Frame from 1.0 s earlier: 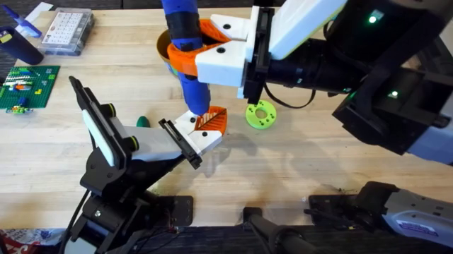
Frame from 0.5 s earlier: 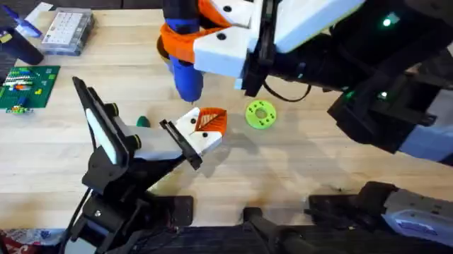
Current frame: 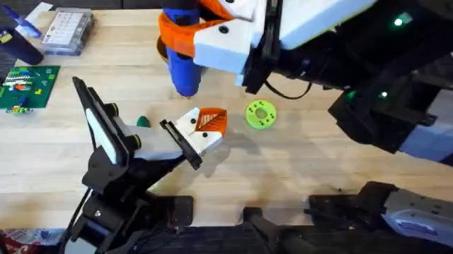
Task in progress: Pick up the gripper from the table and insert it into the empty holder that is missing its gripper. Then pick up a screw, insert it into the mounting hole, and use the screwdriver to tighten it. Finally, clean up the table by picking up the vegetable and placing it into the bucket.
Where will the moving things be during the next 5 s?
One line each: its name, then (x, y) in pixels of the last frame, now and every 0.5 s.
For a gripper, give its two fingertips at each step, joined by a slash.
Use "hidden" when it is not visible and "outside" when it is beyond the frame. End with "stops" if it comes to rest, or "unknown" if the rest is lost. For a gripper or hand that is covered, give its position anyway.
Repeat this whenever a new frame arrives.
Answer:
blue electric screwdriver: (182, 32) (181, 38) (182, 50) (183, 51) (182, 50) (180, 51) (179, 52) (177, 54) stops
right gripper: (160, 20)/(167, 4) (158, 30)/(165, 13) (162, 50)/(169, 33) (162, 52)/(169, 35) (161, 49)/(168, 32) (160, 51)/(167, 34) (159, 52)/(166, 36) (158, 55)/(165, 39) stops

